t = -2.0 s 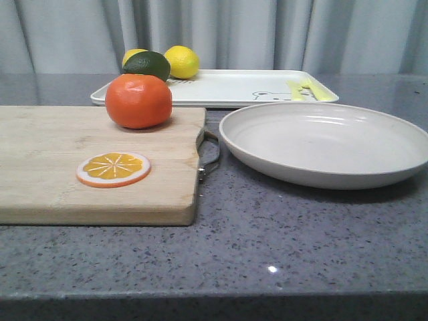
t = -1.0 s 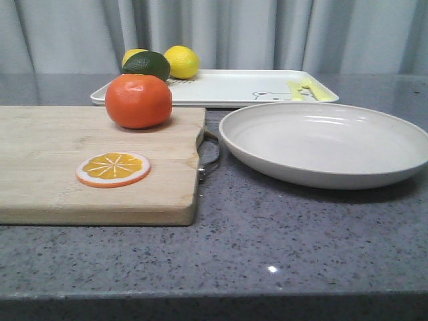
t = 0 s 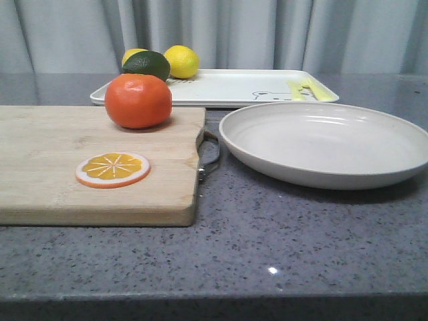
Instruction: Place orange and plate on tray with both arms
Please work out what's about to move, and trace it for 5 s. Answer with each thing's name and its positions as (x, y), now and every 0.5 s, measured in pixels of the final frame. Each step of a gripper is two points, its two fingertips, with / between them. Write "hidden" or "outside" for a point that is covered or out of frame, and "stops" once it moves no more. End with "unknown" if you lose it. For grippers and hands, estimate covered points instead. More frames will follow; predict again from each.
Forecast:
whole orange: (138, 101) (138, 101) (138, 101) (138, 101) (138, 101) (138, 101) (138, 101) (138, 101) (146, 95) (173, 74) (210, 64)
robot's left gripper: outside outside outside outside outside outside (101, 38)/(150, 27) (113, 87)/(161, 79) (113, 98)/(159, 91) (117, 95)/(153, 89) (201, 55)/(241, 46)

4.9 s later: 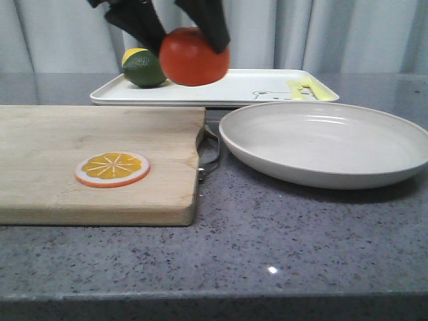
whole orange: (194, 57) (273, 92) (304, 117) (305, 124) stops
robot's left gripper: (175, 55)/(214, 47) (277, 93)/(323, 88) (282, 105)/(329, 101) (281, 118)/(329, 115) (287, 90)/(344, 83) outside outside outside outside outside outside
robot's right gripper: outside outside outside outside outside outside outside outside outside outside (427, 70)/outside

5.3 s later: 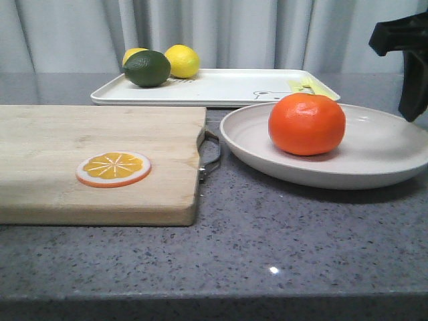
whole orange: (306, 124) (302, 122) (297, 120) (293, 118) (232, 63) (192, 43) (198, 46) (204, 72) (199, 75) stops
white round plate: (326, 144) (324, 139) (322, 134) (320, 130) (267, 69) (224, 48) (226, 52) (230, 77) (228, 82) stops
robot's right gripper: (406, 108)/outside (398, 133)/(424, 132) (403, 130)/(409, 129) (397, 101)/(401, 102) (337, 42)/(341, 43) (280, 40)/(283, 41) (288, 47)/(290, 48) (285, 74)/(287, 75) (281, 65)/(293, 71) (313, 23)/(313, 23) outside

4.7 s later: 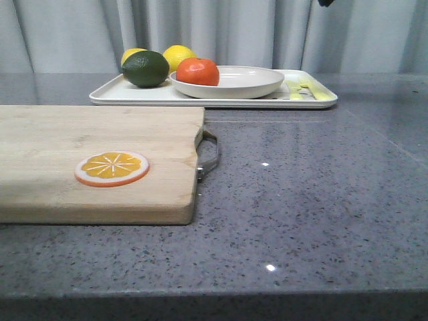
robot's right gripper: (324, 0)/(324, 0) outside outside outside outside outside stops

